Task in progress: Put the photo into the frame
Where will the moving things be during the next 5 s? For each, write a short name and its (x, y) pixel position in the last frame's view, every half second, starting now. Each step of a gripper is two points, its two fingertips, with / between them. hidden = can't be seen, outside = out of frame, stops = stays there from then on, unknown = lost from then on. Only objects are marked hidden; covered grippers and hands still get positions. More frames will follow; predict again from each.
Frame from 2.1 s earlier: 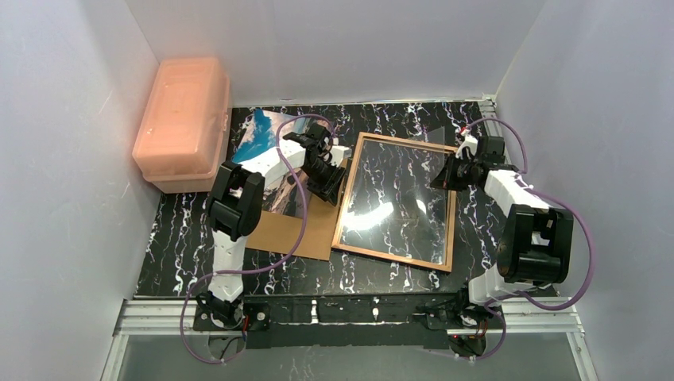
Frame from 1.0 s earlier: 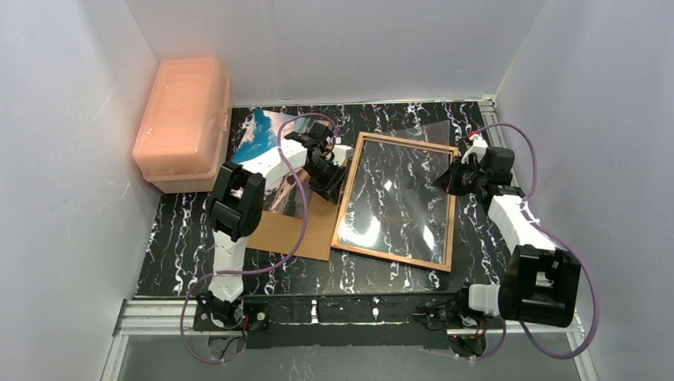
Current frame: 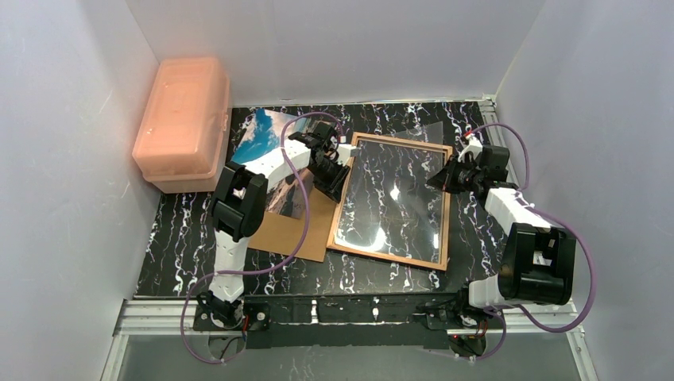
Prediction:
robot's left gripper: (336, 200)/(340, 202) (337, 199)/(339, 200) (321, 173)/(323, 174) (321, 195)/(324, 195) (331, 199)/(333, 199) stops
robot's right gripper: (427, 181)/(428, 181) (423, 163)/(424, 163) (421, 163)/(421, 163) (419, 177)/(419, 177) (419, 179)/(419, 179) (421, 175)/(421, 175) (421, 176)/(421, 176) (422, 181)/(422, 181) (424, 183)/(424, 183) (426, 185)/(426, 185) (426, 180)/(426, 180)

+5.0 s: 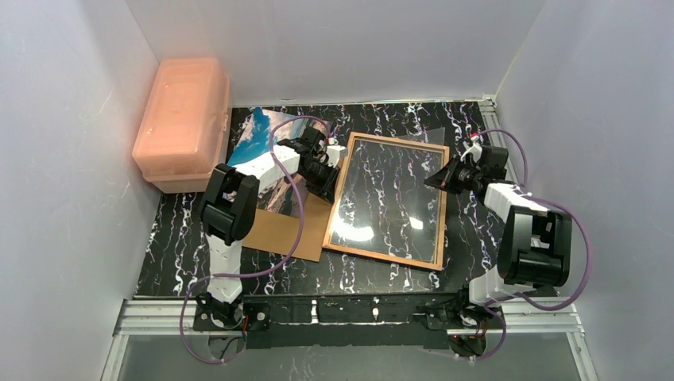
robot's right gripper: (426, 180)/(426, 180) (427, 173)/(427, 173) (423, 187)/(423, 187) (423, 185)/(423, 185) (422, 176)/(422, 177) (421, 171)/(421, 171) (421, 171)/(421, 172) (421, 175)/(421, 175) (417, 178)/(419, 179) (417, 173)/(417, 173) (416, 170)/(416, 170)

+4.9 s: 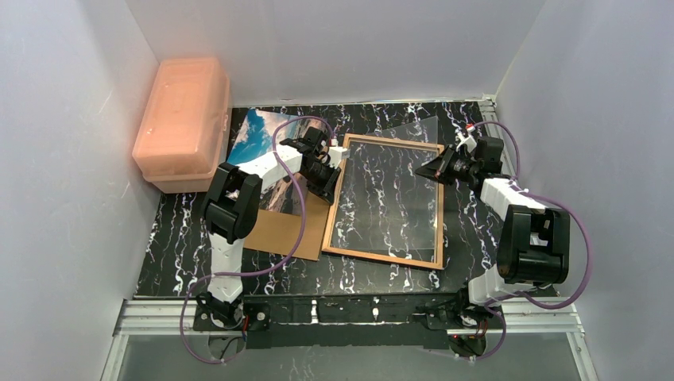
robot's right gripper: (417, 170)/(417, 170) (412, 167)/(412, 168) (408, 161)/(408, 161) (408, 163)/(409, 164) (405, 164)/(414, 170) (403, 171)/(426, 179) (408, 178)/(433, 184) (407, 180)/(433, 186) (412, 186)/(439, 190) (413, 186)/(440, 190) (416, 196)/(440, 201)

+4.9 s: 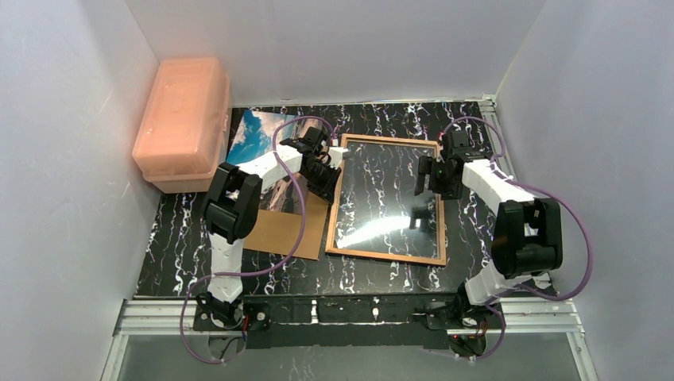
wooden picture frame: (389, 198) (389, 198) (389, 198) (389, 198) (389, 198) (389, 197) (388, 189) (377, 173) (365, 168) (357, 165) (352, 164)
clear plastic sheet: (389, 198) (389, 198) (389, 198) (389, 198) (389, 198) (389, 197) (388, 189) (377, 173) (365, 168) (356, 165) (351, 164)
robot's right gripper: (415, 193)/(440, 198) (415, 203)/(438, 209) (411, 202)/(433, 208) (407, 199)/(429, 206) (423, 183)/(450, 192) (420, 193)/(443, 205) (423, 173)/(442, 189) (416, 139)/(428, 154) (398, 129)/(405, 140) (382, 124)/(388, 134) (356, 143)/(365, 155)

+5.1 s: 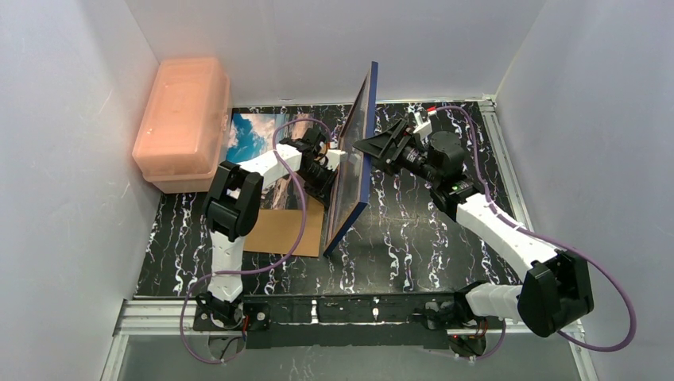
wooden picture frame: (351, 164) (351, 164) (355, 165) (355, 166) (356, 166) (356, 166) (349, 164) (350, 164) (356, 166) (365, 172) (370, 189)
clear plastic sheet: (350, 164) (350, 164) (352, 165) (351, 165) (350, 164) (348, 164) (343, 163) (339, 164) (334, 166) (334, 169) (333, 159)
robot's left gripper: (330, 206)/(330, 206) (329, 204)/(329, 204) (327, 173)/(330, 174) (335, 166)/(343, 166) (335, 156)/(347, 156) (344, 160)/(360, 169) (338, 159)/(356, 170) (331, 161)/(343, 170) (325, 163)/(331, 167) (322, 164)/(322, 164) (321, 147)/(321, 147)
robot's right gripper: (355, 143)/(363, 156) (354, 144)/(366, 155) (353, 142)/(368, 153) (353, 136)/(364, 149) (355, 136)/(361, 149) (355, 133)/(359, 145) (344, 129)/(348, 141) (342, 132)/(348, 144) (347, 137)/(354, 148) (368, 159)/(384, 166) (405, 200)/(415, 202)

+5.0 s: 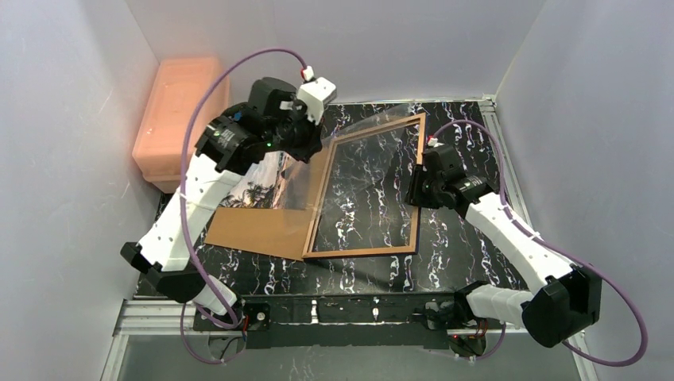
wooden picture frame: (370, 189) (371, 198) (372, 204) stops
clear plastic sheet: (333, 159) (326, 138) (321, 148) (316, 155) (310, 162) (305, 158) (303, 156) (308, 185) (317, 219) (318, 230) (314, 229)
robot's left gripper: (321, 148)/(321, 148) (303, 122)/(303, 122) (300, 128)/(300, 128) (296, 146)/(296, 146) (304, 130)/(304, 130) (303, 137)/(303, 137) (300, 162)/(300, 162) (302, 198)/(302, 198) (292, 241)/(292, 241) (293, 247)/(293, 247) (289, 249)/(289, 249)
robot's right gripper: (404, 199)/(415, 201) (418, 203)/(430, 203) (430, 201)/(443, 200) (381, 150)/(405, 161) (340, 109)/(354, 127) (333, 100)/(346, 117) (343, 147)/(363, 148) (368, 184)/(379, 164) (339, 145)/(341, 150) (338, 153)/(330, 162) (335, 166)/(330, 178)

